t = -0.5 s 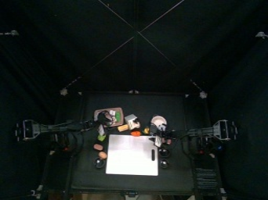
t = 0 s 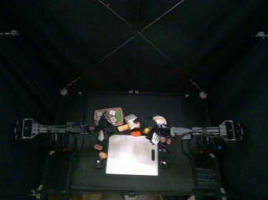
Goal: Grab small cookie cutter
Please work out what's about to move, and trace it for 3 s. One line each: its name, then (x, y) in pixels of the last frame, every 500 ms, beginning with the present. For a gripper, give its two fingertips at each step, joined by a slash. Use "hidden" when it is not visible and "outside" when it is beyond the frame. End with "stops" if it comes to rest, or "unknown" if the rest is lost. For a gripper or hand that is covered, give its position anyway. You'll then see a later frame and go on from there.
robot's left gripper: (116, 126)/(117, 134) (115, 124)/(116, 133) (113, 125)/(114, 134) (113, 127)/(113, 136) (112, 128)/(113, 137) (112, 134)/(111, 144) (109, 136)/(108, 145)
robot's right gripper: (146, 139)/(148, 133) (143, 139)/(147, 133) (151, 140)/(156, 135) (153, 148)/(157, 143) (158, 161)/(162, 154) (160, 167)/(163, 159) (162, 167)/(165, 160)

